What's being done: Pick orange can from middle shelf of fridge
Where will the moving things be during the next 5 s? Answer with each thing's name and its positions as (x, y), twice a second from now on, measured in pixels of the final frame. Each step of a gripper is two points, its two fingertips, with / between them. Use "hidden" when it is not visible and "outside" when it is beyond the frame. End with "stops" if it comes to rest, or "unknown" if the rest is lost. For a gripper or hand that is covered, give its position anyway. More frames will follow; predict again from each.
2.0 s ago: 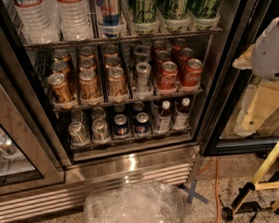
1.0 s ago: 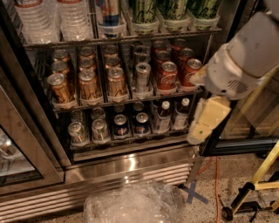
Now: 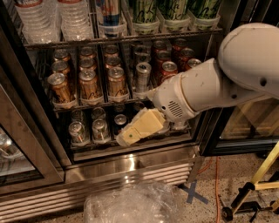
robot gripper with yellow fingers: (119, 142)/(146, 94) (110, 145)/(137, 96) (82, 151)/(113, 103) (58, 166)/(102, 119) (45, 179)/(102, 139) (45, 170)/(106, 135) (48, 163)/(109, 134) (59, 148)/(119, 130) (68, 135)/(126, 125) (68, 125)/(128, 117) (68, 114)/(129, 110)

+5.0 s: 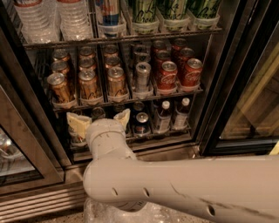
robot gripper with yellow fingers: (68, 114)/(129, 110) (70, 111)/(130, 107) (75, 106)/(130, 103) (83, 102)/(130, 98) (91, 97)/(130, 94) (95, 95)/(133, 92) (96, 93)/(134, 88) (99, 88)/(134, 86) (101, 84)/(135, 83) (102, 82)/(135, 81) (102, 81)/(134, 80)

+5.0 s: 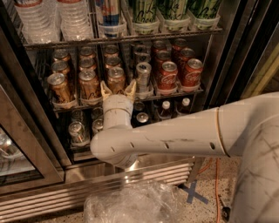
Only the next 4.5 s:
orange LaCroix can: (117, 84) (117, 83) (119, 82) (119, 82) (119, 82) (119, 76) (119, 71) (116, 80) (115, 87) (114, 92)
robot gripper with yellow fingers: (102, 81)/(134, 80) (103, 79)/(135, 78) (105, 77)/(133, 74) (107, 77)/(131, 75) (107, 77)/(129, 75) (107, 72)/(130, 70) (108, 67)/(130, 65) (102, 78)/(128, 75) (100, 87)/(127, 83) (99, 93)/(126, 88)

